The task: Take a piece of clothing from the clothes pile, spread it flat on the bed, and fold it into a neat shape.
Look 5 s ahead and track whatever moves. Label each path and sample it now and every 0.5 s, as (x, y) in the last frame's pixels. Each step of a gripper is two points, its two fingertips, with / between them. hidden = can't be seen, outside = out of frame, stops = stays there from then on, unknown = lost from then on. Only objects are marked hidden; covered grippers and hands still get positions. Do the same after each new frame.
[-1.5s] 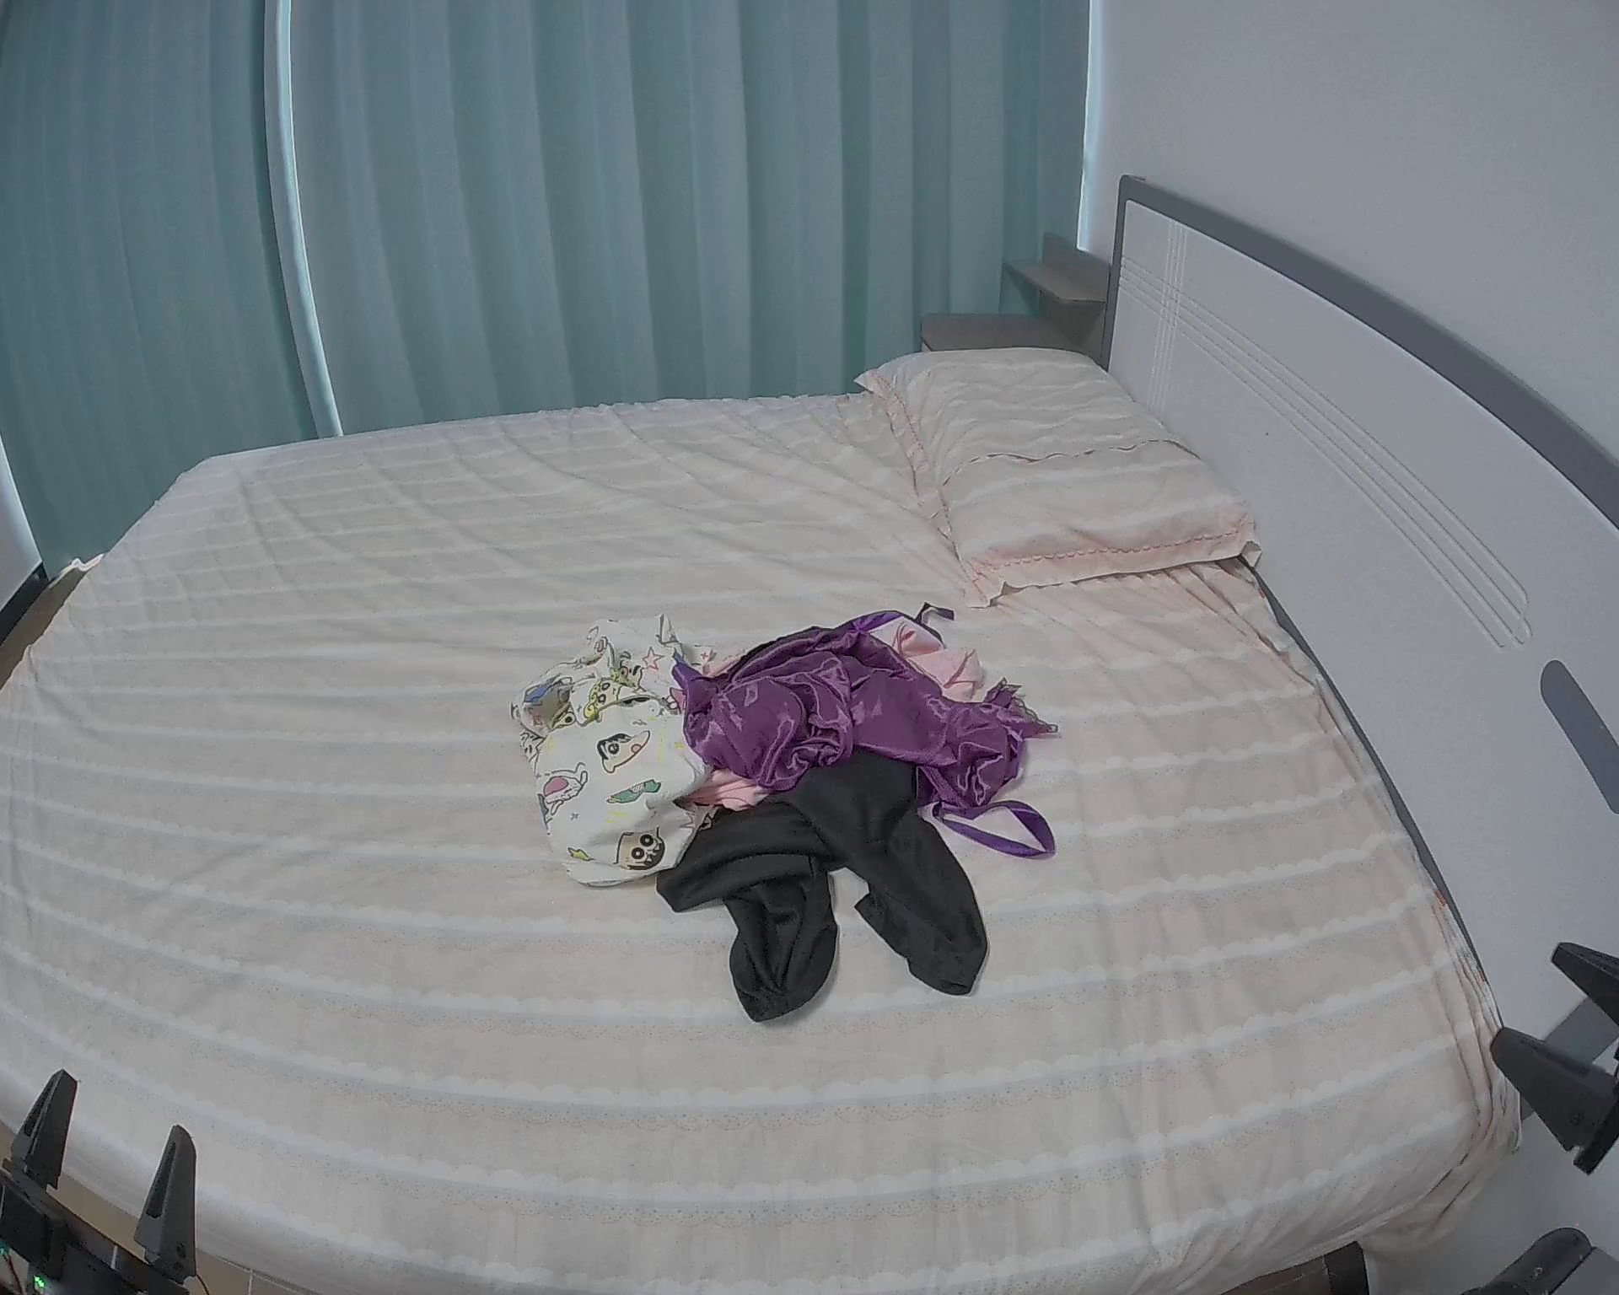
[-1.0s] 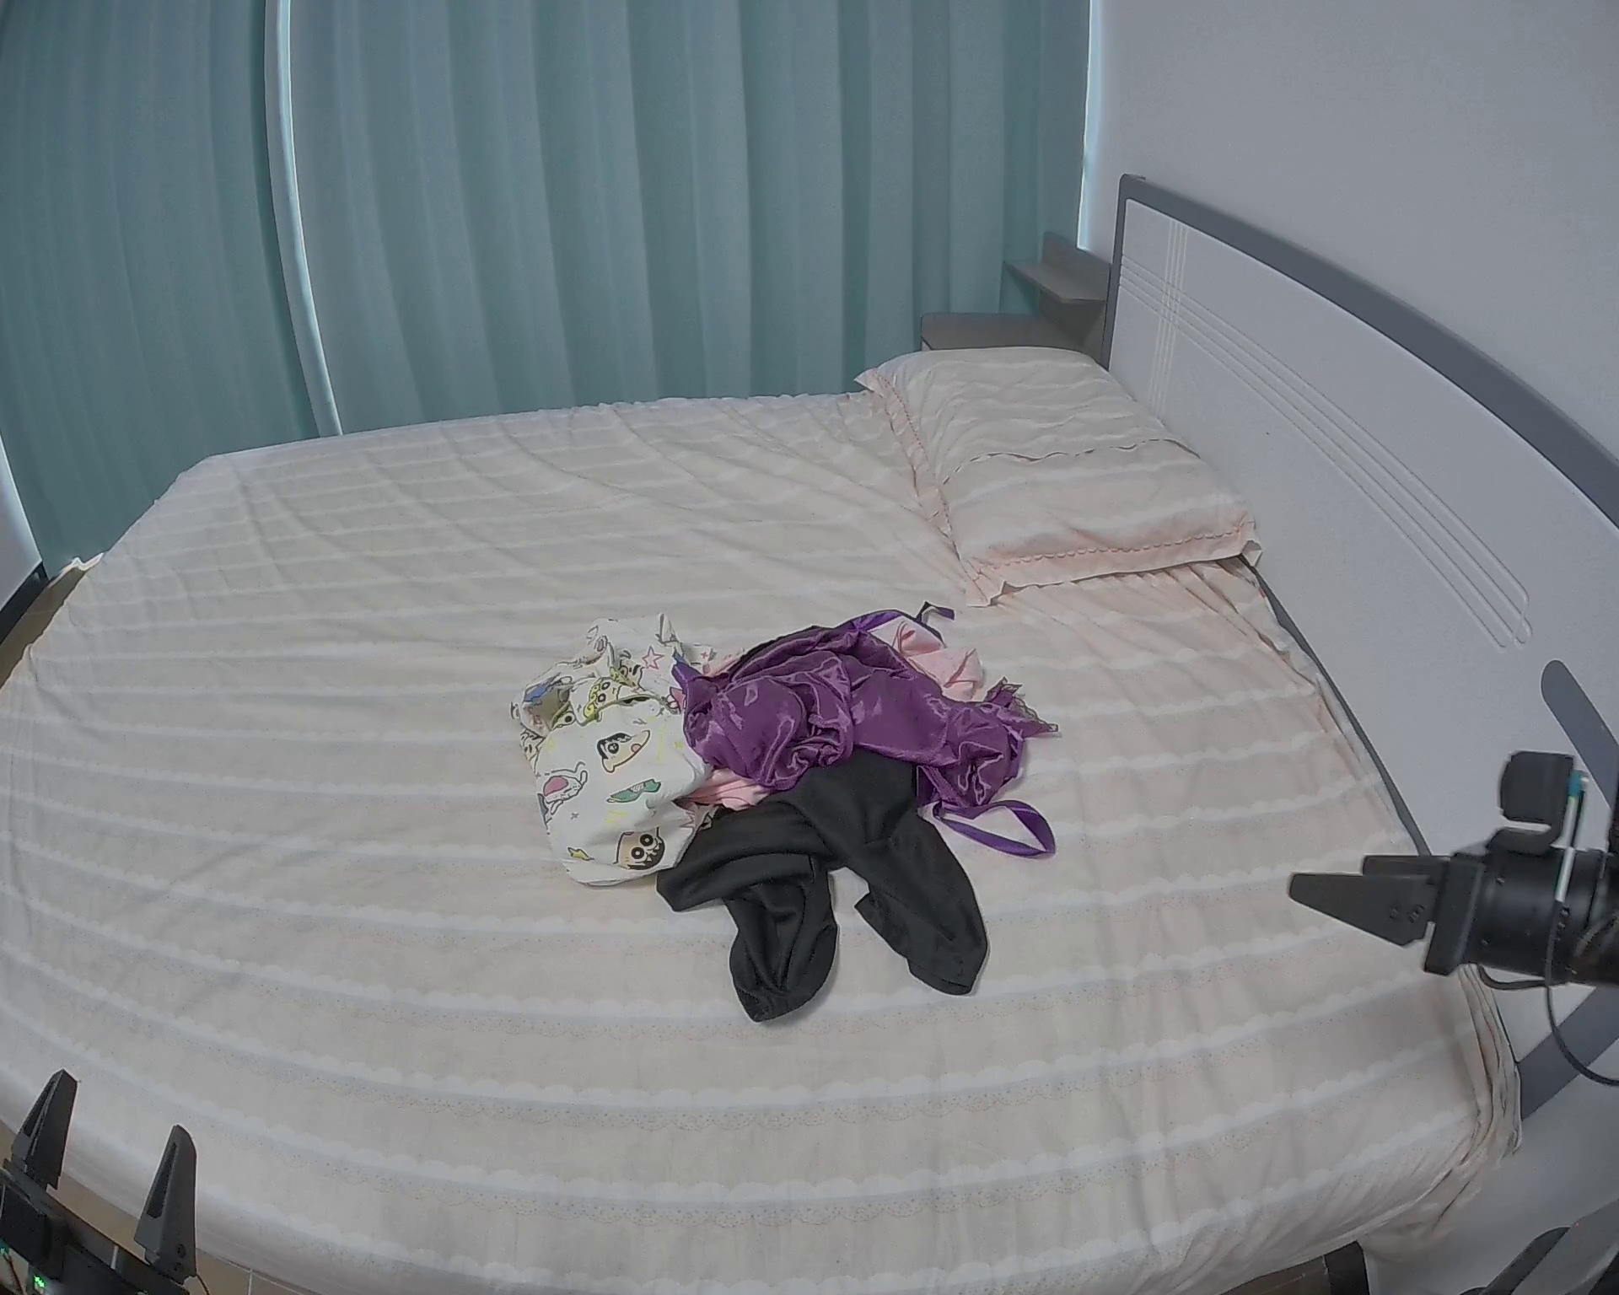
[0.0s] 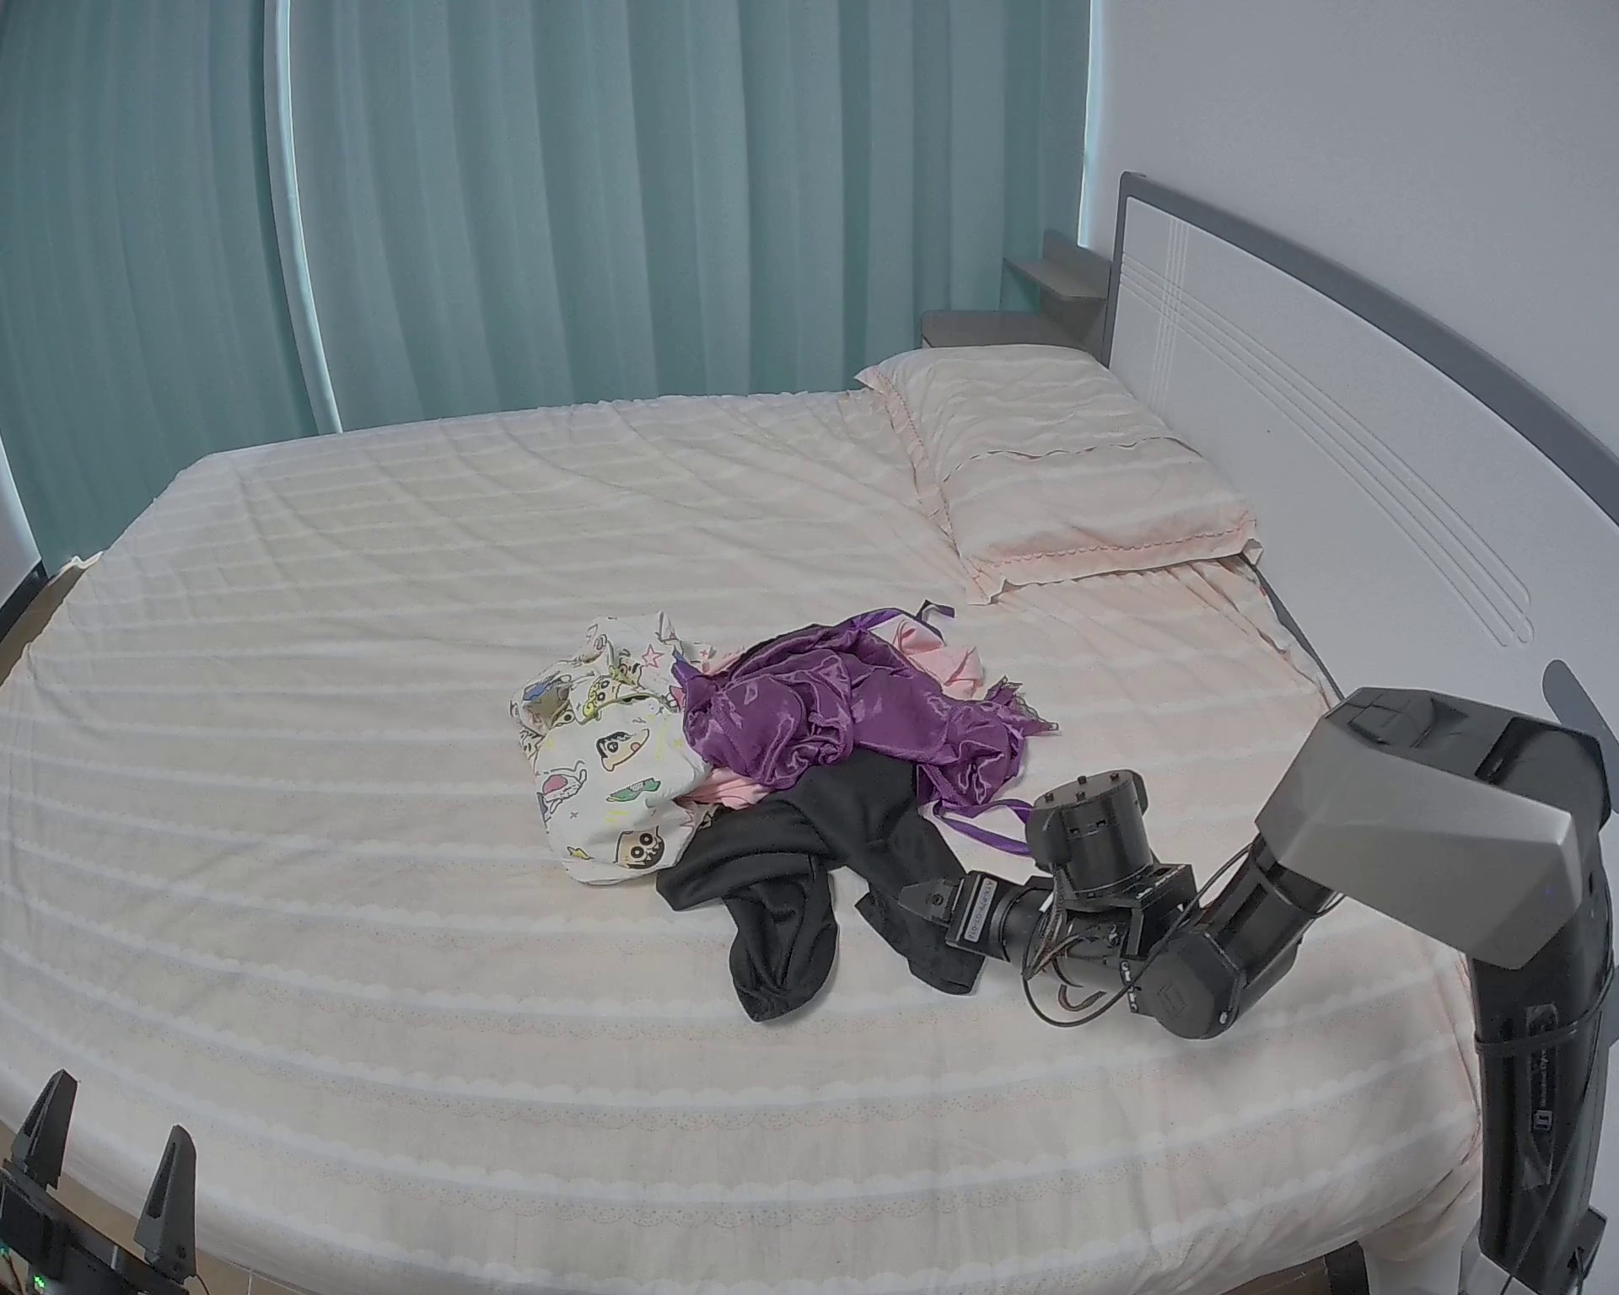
black T-shirt: (830, 865) (830, 865) (830, 865) (837, 868) (860, 880) stops
robot's left gripper: (69, 1076)/(179, 1129) (69, 1076)/(179, 1129) (69, 1076)/(179, 1129) (71, 1076)/(182, 1132) (87, 1072)/(214, 1160) (70, 947)/(160, 1056) (325, 1016)/(423, 1096) (481, 982)/(590, 1035) (619, 970)/(738, 970) (689, 976)/(802, 972) (710, 971)/(818, 965)
robot's right gripper: (911, 892)/(1010, 926) (872, 899)/(972, 926) (929, 924)/(936, 926) (973, 925)/(979, 928) (999, 961)/(1005, 963) stops

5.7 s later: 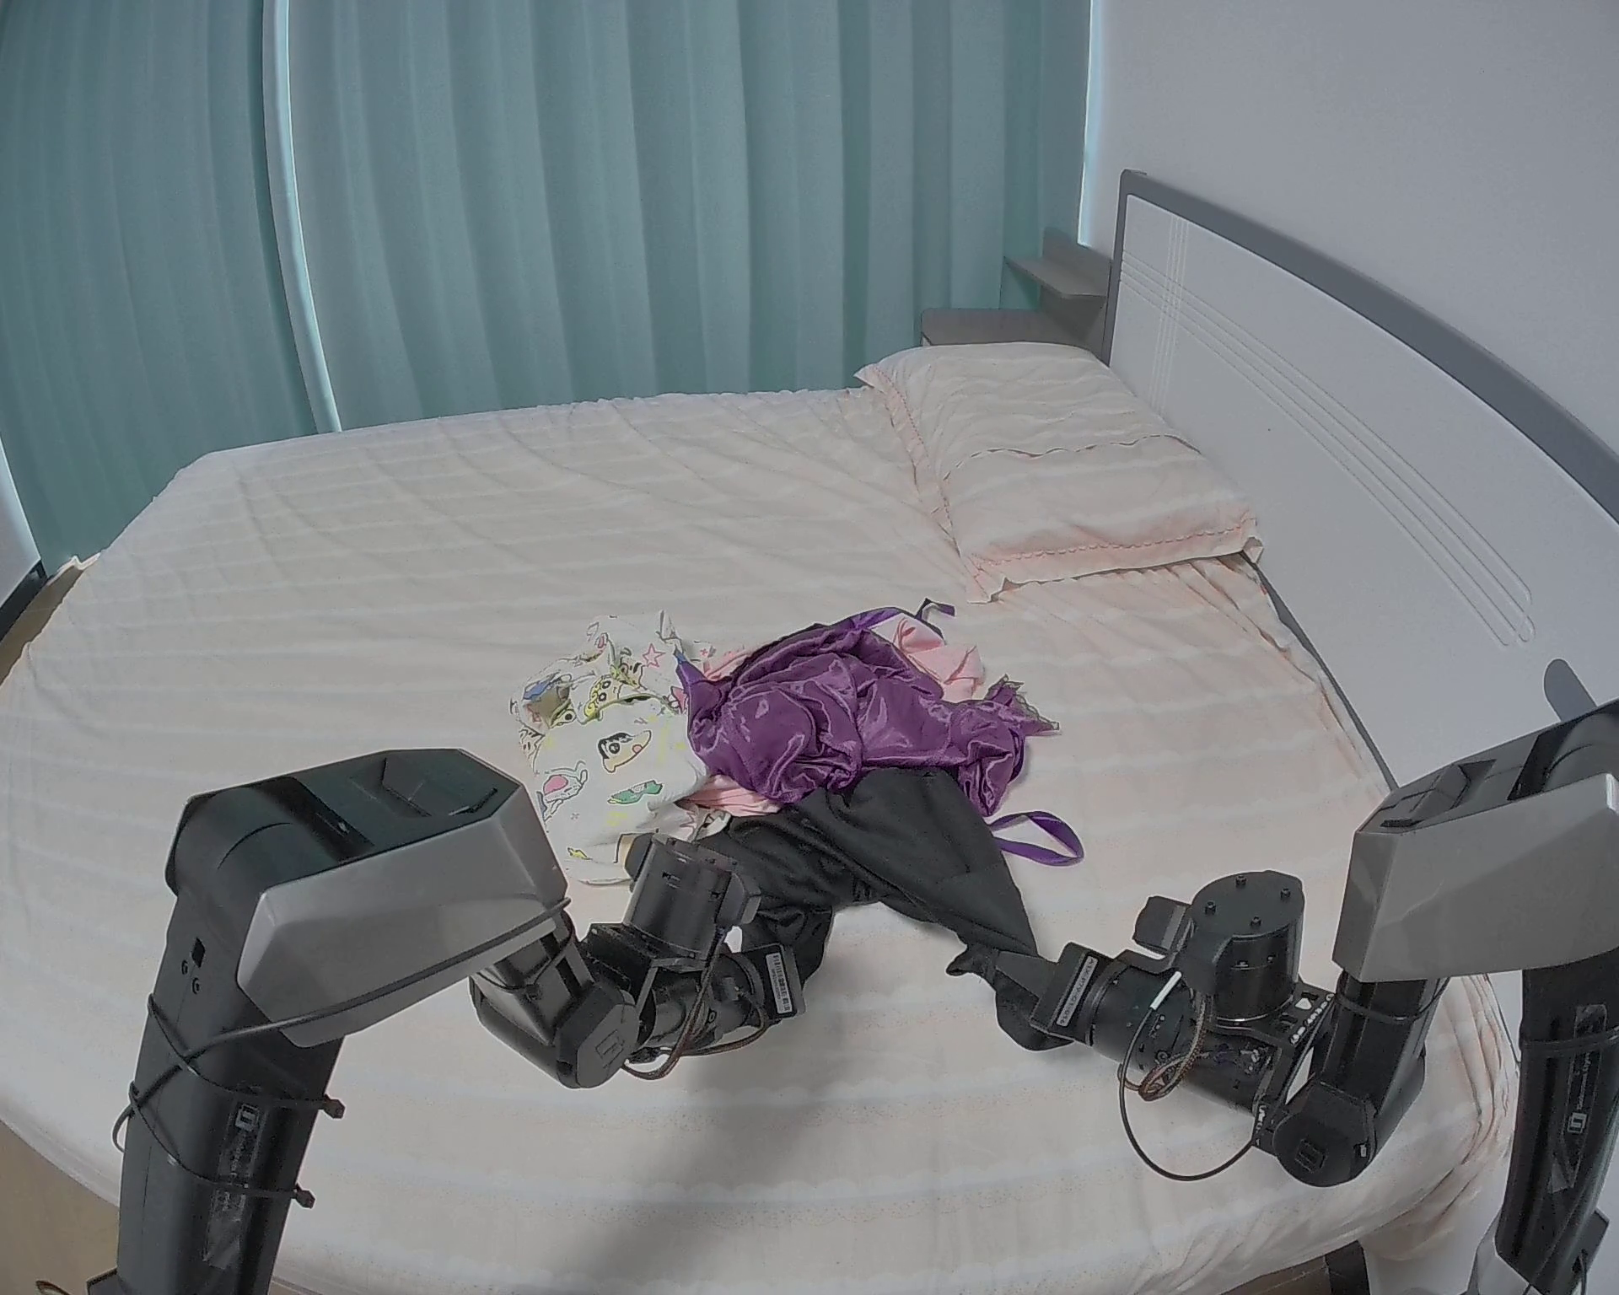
black T-shirt: (865, 875) (875, 873) (855, 817) (834, 863) (811, 931) (817, 937) (832, 917) (842, 914) (861, 913) (868, 920) (864, 930)
robot's left gripper: (772, 981)/(779, 980) (726, 910)/(733, 908) (594, 713)/(600, 707) (530, 739)/(535, 733) (565, 814)/(571, 808) (595, 874)/(600, 869) (595, 886)/(600, 881) (594, 889)/(599, 883) (591, 888)/(596, 883) (587, 883)/(592, 878) (573, 866)/(578, 860)
robot's right gripper: (1006, 956)/(1011, 959) (1004, 913)/(1009, 916) (1101, 605)/(1105, 609) (1075, 689)/(1080, 692) (1036, 778)/(1040, 780) (983, 851)/(989, 853) (992, 848)/(997, 850) (991, 849)/(996, 850) (993, 846)/(998, 847) (1000, 834)/(1006, 836) (1003, 830)/(1008, 831)

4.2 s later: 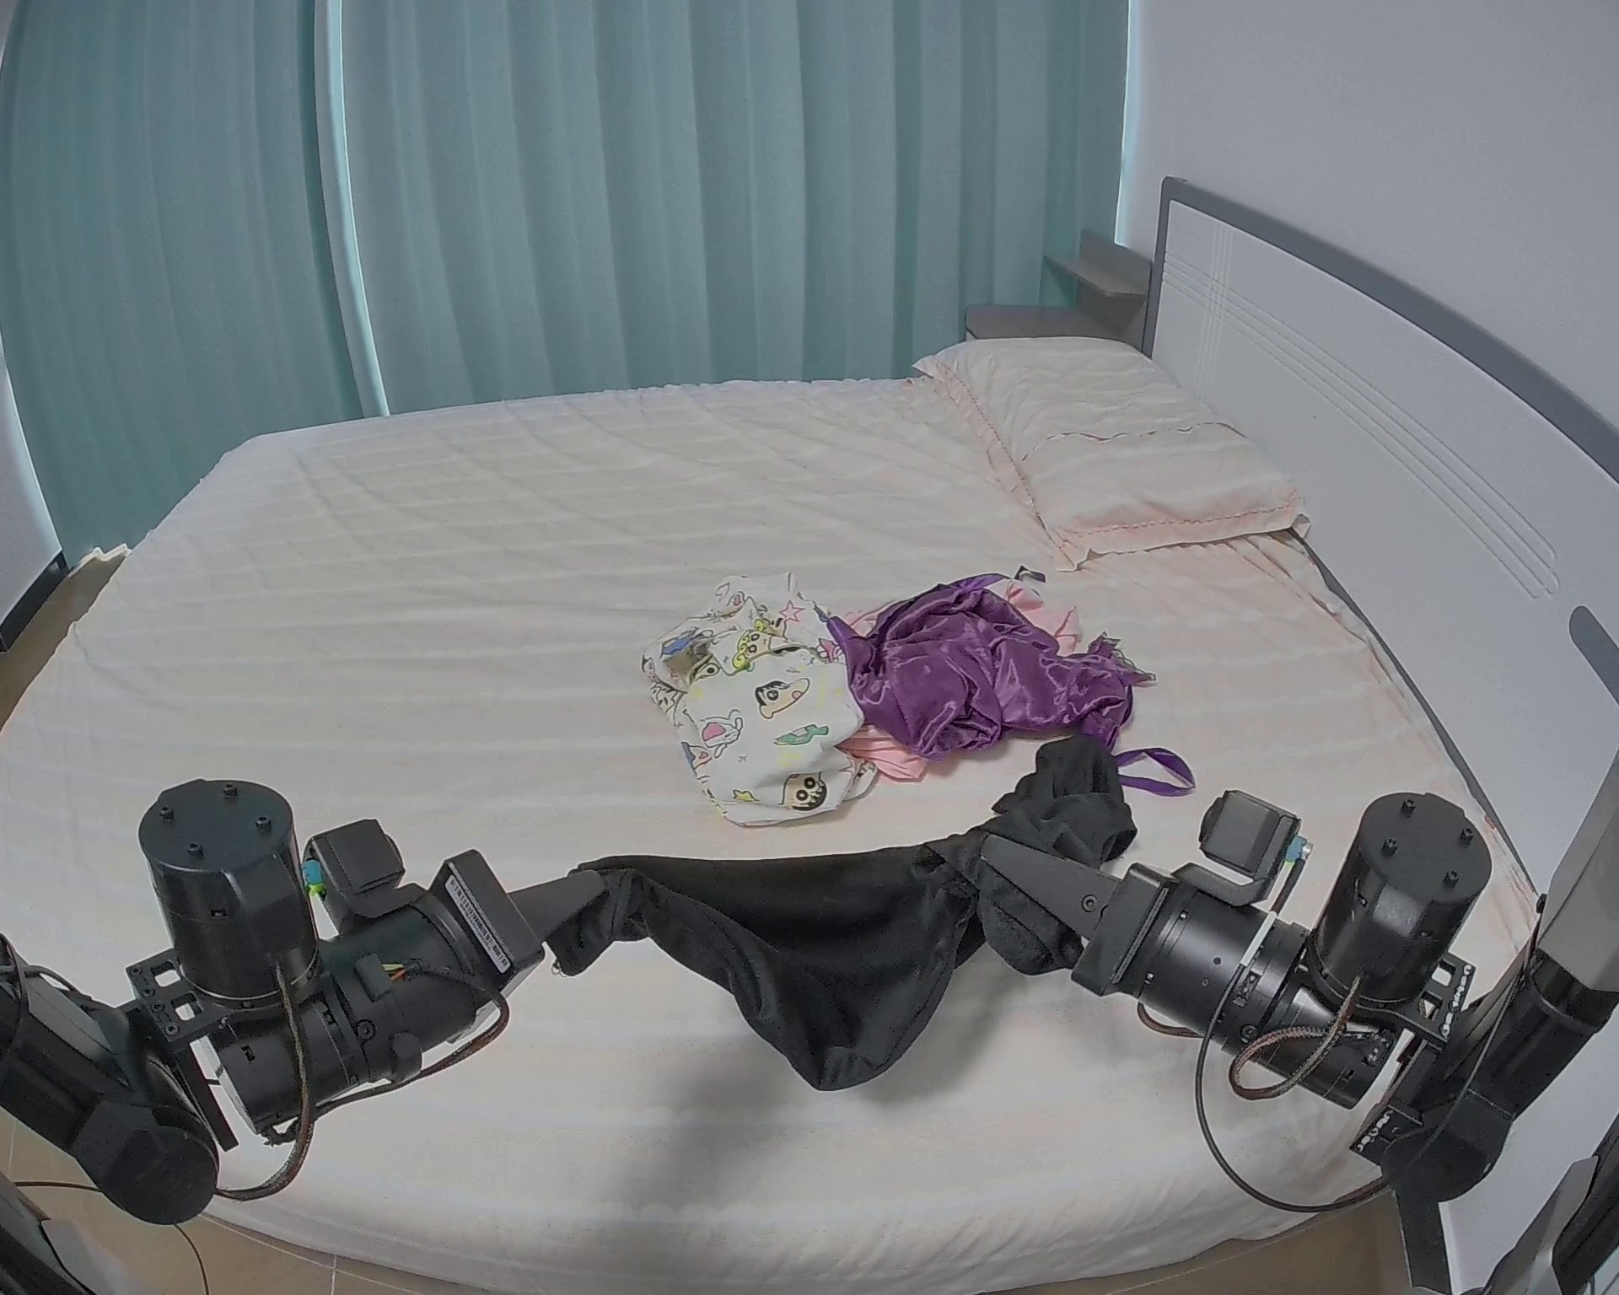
black T-shirt: (870, 913) (867, 924) (863, 935) (861, 943) (864, 945) (862, 940) (873, 928) (889, 856) (898, 696) (862, 768) (847, 868)
robot's left gripper: (591, 888)/(596, 883) (579, 872)/(584, 867) (572, 866)/(577, 860) (571, 870)/(576, 865) (571, 871)/(576, 866) (573, 877)/(578, 872) (548, 841)/(553, 836) (415, 813)/(419, 807) (280, 598)/(282, 588) (422, 558)/(426, 550) (520, 666)/(524, 660)
robot's right gripper: (995, 843)/(1001, 845) (1001, 831)/(1007, 832) (1003, 831)/(1009, 832) (1007, 824)/(1013, 825) (1015, 825)/(1020, 826) (1011, 838)/(1017, 839) (1073, 851)/(1077, 851) (1315, 632)/(1311, 634) (1410, 86)/(1408, 97) (1163, 301)/(1166, 308) (1081, 479)/(1085, 484)

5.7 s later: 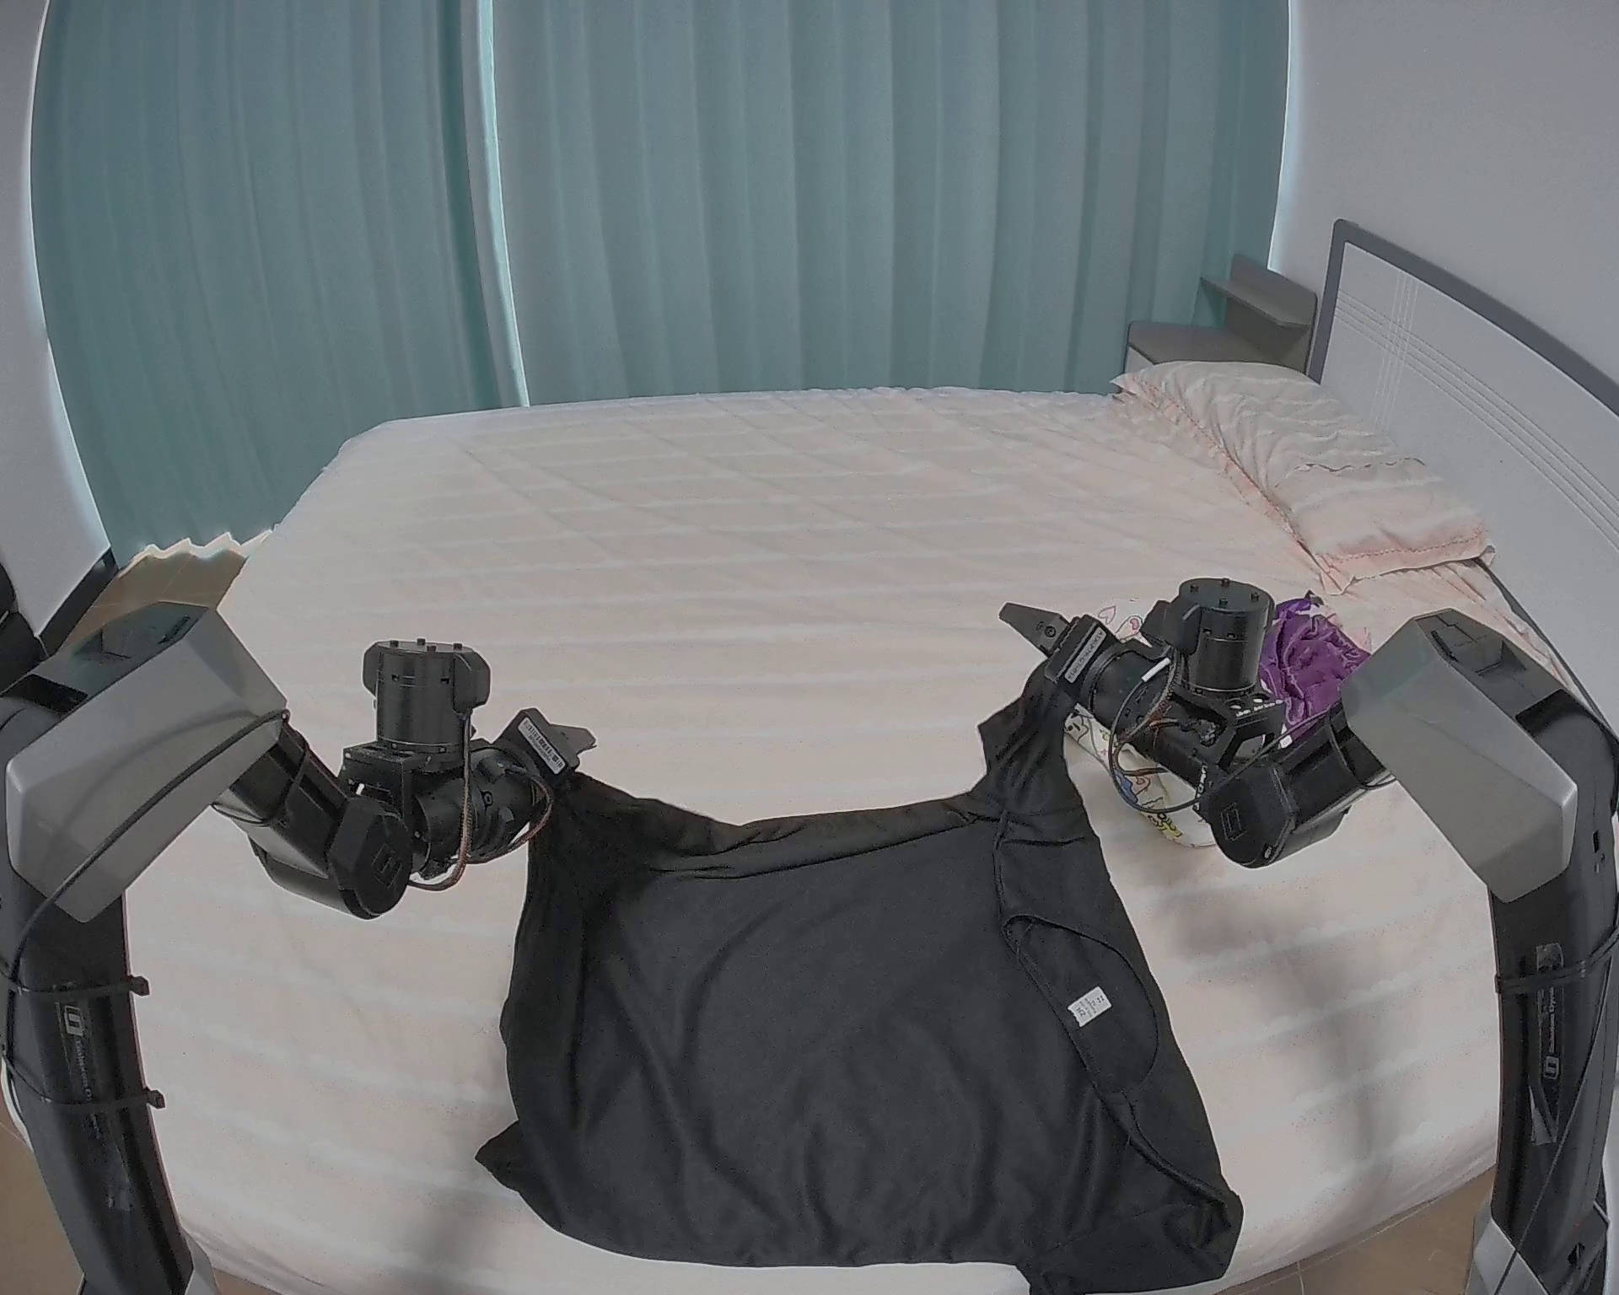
black T-shirt: (860, 1029) (860, 1032) (860, 1032) (860, 1032) (860, 1032) (860, 1030) (858, 1024) (858, 1020) (859, 1001) (859, 982) (860, 966)
robot's left gripper: (541, 792)/(587, 742) (485, 816)/(552, 739) (468, 910)/(531, 825) (478, 972)/(538, 886) (480, 984)/(540, 899) (480, 987)/(541, 903) (483, 999)/(545, 917) (465, 1077)/(555, 1037) (457, 1148)/(559, 1132) (453, 1144)/(555, 1127) (454, 1118)/(556, 1094)
robot's right gripper: (1012, 611)/(1076, 669) (1058, 662)/(1126, 721) (1058, 867)/(1150, 878) (1021, 985)/(1124, 951) (1034, 1002)/(1135, 958) (1081, 986)/(1103, 975) (1094, 975)/(1100, 972) (1034, 986)/(1139, 950) (1043, 977)/(1150, 953) stops

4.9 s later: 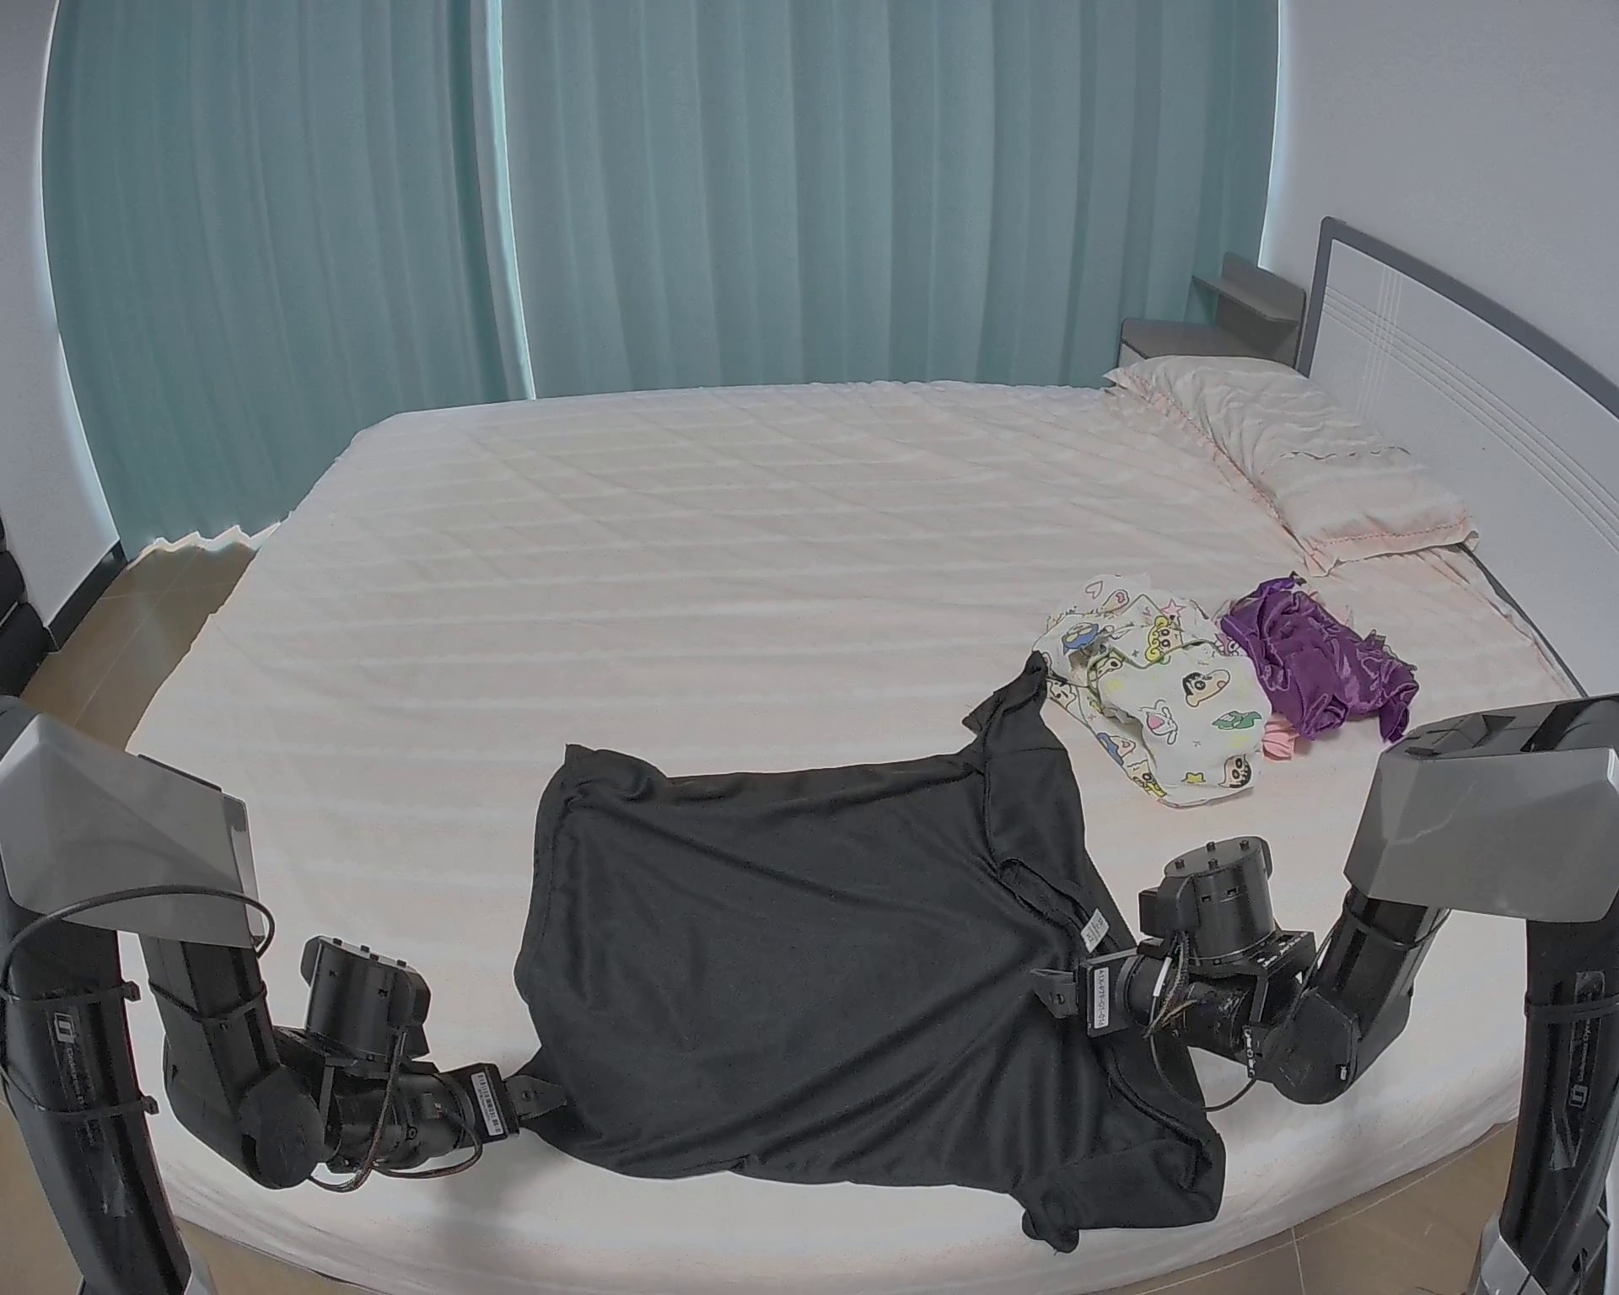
robot's left gripper: (455, 1121)/(557, 1096) (506, 1095)/(520, 1092) (482, 1140)/(488, 1139) (453, 1154)/(461, 1153) (395, 1083)/(500, 1052) (457, 1050)/(545, 992) (489, 1072)/(583, 1022) (497, 1101)/(597, 1058) stops
robot's right gripper: (1039, 971)/(1147, 947) (1032, 973)/(1140, 949) (1039, 971)/(1147, 948) (1047, 966)/(1154, 944) (1046, 950)/(1154, 929) (1053, 925)/(1157, 895) (1106, 897)/(1206, 875) (1180, 884)/(1275, 873) (1244, 866)/(1332, 870) (1180, 854)/(1272, 855) (1081, 821)/(1178, 816)

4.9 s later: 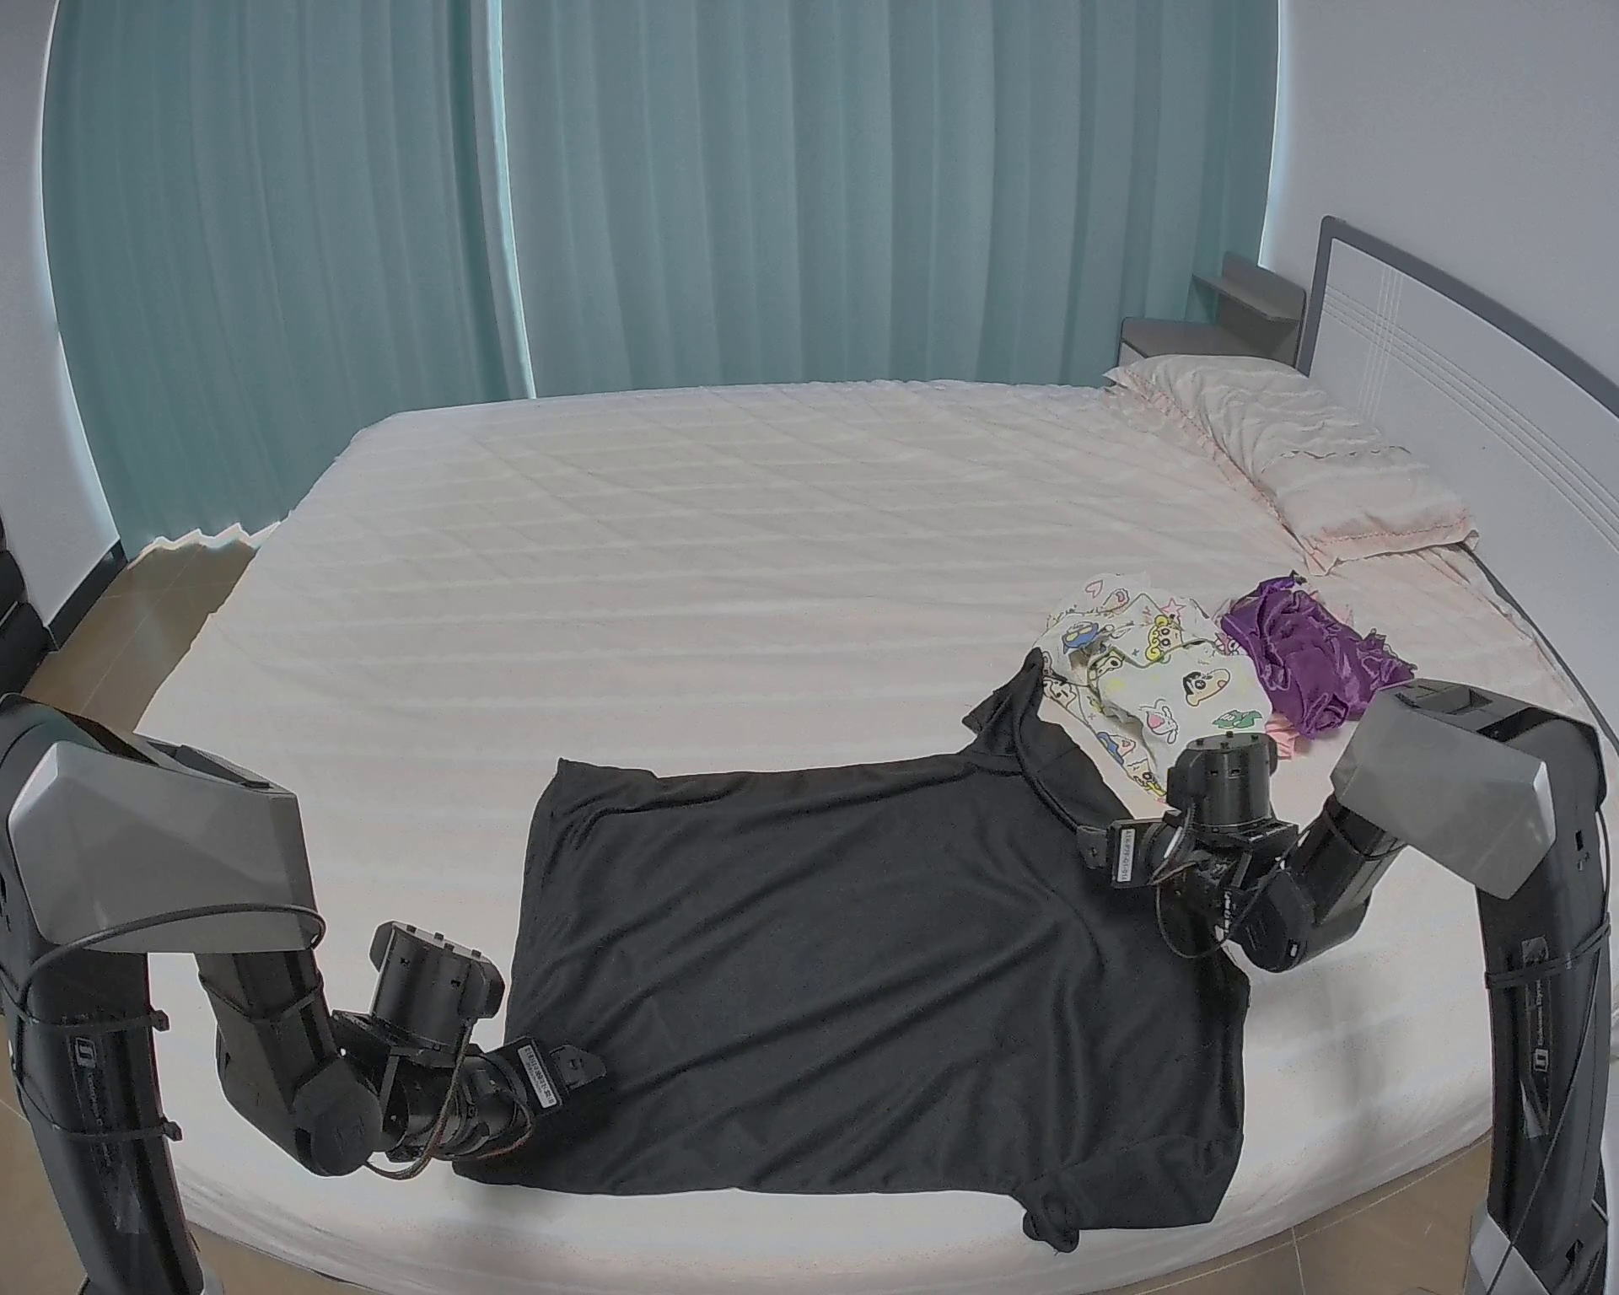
black T-shirt: (875, 974) (878, 971) (881, 968) (883, 966) (883, 966) (887, 928) (888, 911) (888, 902) (888, 896) (888, 894) (890, 878)
robot's left gripper: (496, 1110)/(597, 1069) (497, 1109)/(597, 1067) (497, 1108)/(597, 1066) (497, 1108)/(597, 1066) (499, 1097)/(597, 1053) (491, 1094)/(588, 1048) (488, 1127)/(592, 1088) (491, 1104)/(587, 1063) (527, 1060)/(533, 1058) (512, 1033)/(518, 1030) (510, 1032)/(516, 1029)
robot's right gripper: (1091, 827)/(1187, 822) (1068, 811)/(1163, 806) (1141, 781)/(1228, 789) (1205, 769)/(1286, 789) (1193, 779)/(1272, 809) (1198, 860)/(1279, 890) (1174, 974)/(1252, 1002) (1147, 1064)/(1227, 1083) (1140, 1060)/(1217, 1080) (1156, 1015)/(1196, 1027) (1191, 942)/(1195, 943)

